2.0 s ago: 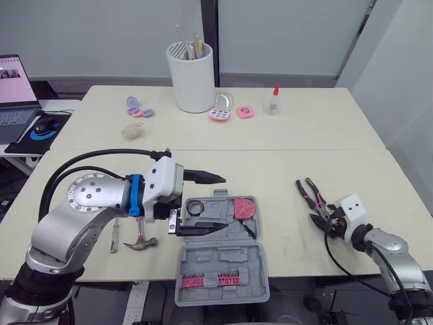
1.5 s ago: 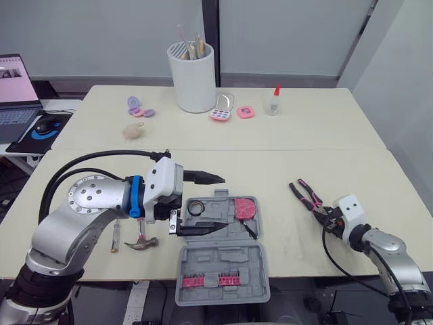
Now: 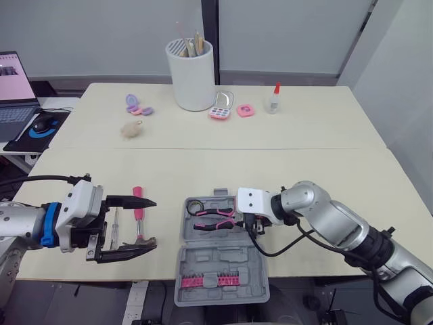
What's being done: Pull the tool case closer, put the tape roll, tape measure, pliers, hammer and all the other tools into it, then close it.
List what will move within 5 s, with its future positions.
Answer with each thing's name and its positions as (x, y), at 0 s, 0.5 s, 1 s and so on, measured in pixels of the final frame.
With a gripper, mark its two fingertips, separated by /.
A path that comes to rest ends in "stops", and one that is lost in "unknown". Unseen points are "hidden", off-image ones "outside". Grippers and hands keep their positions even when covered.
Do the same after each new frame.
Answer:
pink and black pliers: (222, 220) (214, 227) stops
left gripper: (157, 204)/(157, 246) (153, 213)/(151, 256) (152, 213)/(150, 256) (151, 210)/(150, 252) (152, 207)/(152, 248) (154, 206)/(154, 247) (155, 207)/(155, 247) (129, 197)/(135, 231) (57, 203)/(71, 226) (24, 208)/(43, 227) (89, 216)/(99, 232)
right gripper: (242, 218)/(237, 224) (234, 225)/(230, 231) (231, 225)/(227, 231) (232, 225)/(228, 232) (211, 213)/(212, 228) (213, 217)/(214, 226) (218, 217)/(220, 221) (265, 190)/(266, 210) (324, 175)/(320, 203) (343, 176)/(337, 203) (319, 197)/(317, 217)

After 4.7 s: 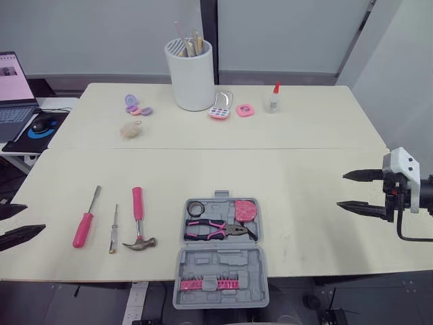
pink and black pliers: (214, 230) (214, 230) (214, 230) (216, 228) (219, 218) (221, 206) (220, 199) stops
grey tool case: (221, 253) (221, 253) (221, 253) (223, 252) (226, 240) (228, 225) (226, 218) stops
black tape roll: (196, 209) (196, 209) (196, 209) (198, 207) (201, 199) (204, 188) (203, 182) stops
pink tape measure: (245, 211) (245, 211) (245, 211) (247, 210) (248, 201) (249, 190) (247, 184) stops
left gripper: (28, 207)/(46, 226) (131, 223)/(134, 236) (167, 244)/(169, 248) (185, 243)/(187, 245) (191, 231)/(193, 232) (195, 217)/(197, 218) (194, 210)/(196, 211) (194, 206)/(196, 207) (195, 206)/(197, 207) (194, 207)/(196, 208) (157, 206)/(160, 207)
right gripper: (342, 177)/(336, 203) (304, 211)/(304, 227) (278, 235)/(277, 240) (262, 241)/(261, 243) (259, 230)/(258, 232) (260, 216)/(258, 218) (258, 208)/(257, 210) (257, 206)/(256, 208) (258, 207)/(257, 209) (258, 207)/(257, 209) (280, 198)/(276, 204)

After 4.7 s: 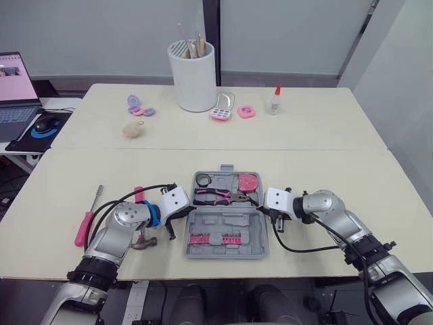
left gripper: (194, 207)/(196, 209) (132, 205)/(136, 206) (71, 203)/(75, 204) (32, 201)/(36, 202) (26, 200)/(31, 201) (30, 236)/(51, 240) (34, 261)/(65, 268) (64, 247)/(95, 249) (96, 230)/(126, 228) (111, 225)/(128, 223) (114, 222)/(120, 222)
right gripper: (258, 207)/(256, 209) (295, 192)/(289, 201) (332, 176)/(322, 193) (354, 166)/(342, 187) (356, 163)/(343, 185) (283, 153)/(282, 188) (240, 153)/(243, 196) (242, 154)/(243, 195) (245, 154)/(245, 193) stops

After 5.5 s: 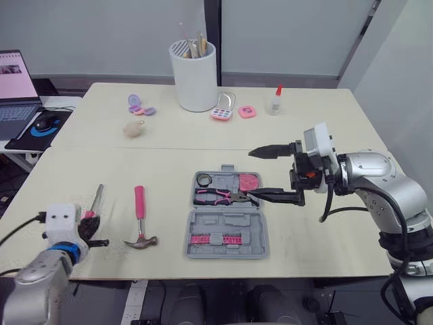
small clear screwdriver: (93, 219) (141, 217) (189, 215) (218, 214) stops
left gripper: (93, 217)/(99, 217) (141, 215)/(146, 217) (189, 213)/(192, 217) (218, 213)/(219, 217) (218, 214)/(220, 217) (219, 215)/(221, 218) (220, 213)/(223, 218) (220, 210)/(223, 216) (219, 213)/(221, 215) (216, 205)/(219, 208) (132, 180)/(145, 193)
right gripper: (248, 154)/(247, 192) (254, 163)/(253, 201) (260, 172)/(259, 211) (264, 179)/(262, 217) (264, 180)/(262, 217) (264, 179)/(262, 217) (264, 180)/(262, 217) (264, 181)/(261, 218) (264, 182)/(262, 218) (269, 180)/(267, 214) (303, 167)/(298, 198)

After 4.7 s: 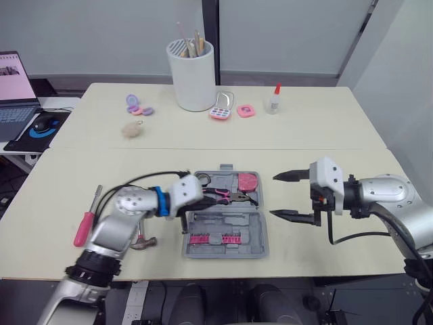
left gripper: (214, 199)/(217, 202) (78, 167)/(97, 186) (20, 211)/(26, 213) (22, 208)/(28, 209) (22, 208)/(28, 209) (22, 208)/(28, 209) (58, 205)/(56, 218) (94, 202)/(84, 226) (128, 202)/(110, 233) (155, 218)/(127, 236) (149, 225)/(133, 235)
right gripper: (273, 178)/(269, 211) (323, 159)/(317, 189) (330, 168)/(325, 196) (330, 169)/(325, 196) (329, 167)/(324, 195) (322, 166)/(317, 195) (294, 168)/(292, 202) (265, 169)/(266, 209) (244, 171)/(246, 215) (250, 175)/(250, 219) (253, 175)/(252, 218)

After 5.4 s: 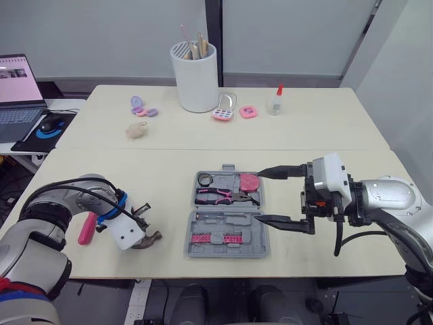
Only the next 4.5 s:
left gripper: (144, 230)/(138, 234) (143, 220)/(140, 224) (142, 210)/(143, 213) (143, 202)/(147, 205) (140, 198)/(152, 203) (99, 191)/(127, 202) (84, 213)/(113, 224) (109, 201)/(137, 209) (131, 199)/(157, 206) (145, 199)/(158, 203)
right gripper: (256, 174)/(254, 217) (253, 174)/(252, 217) (251, 173)/(250, 217) (249, 173)/(248, 216) (249, 172)/(248, 215) (242, 171)/(243, 213) (235, 170)/(237, 211) (239, 164)/(239, 204) stops

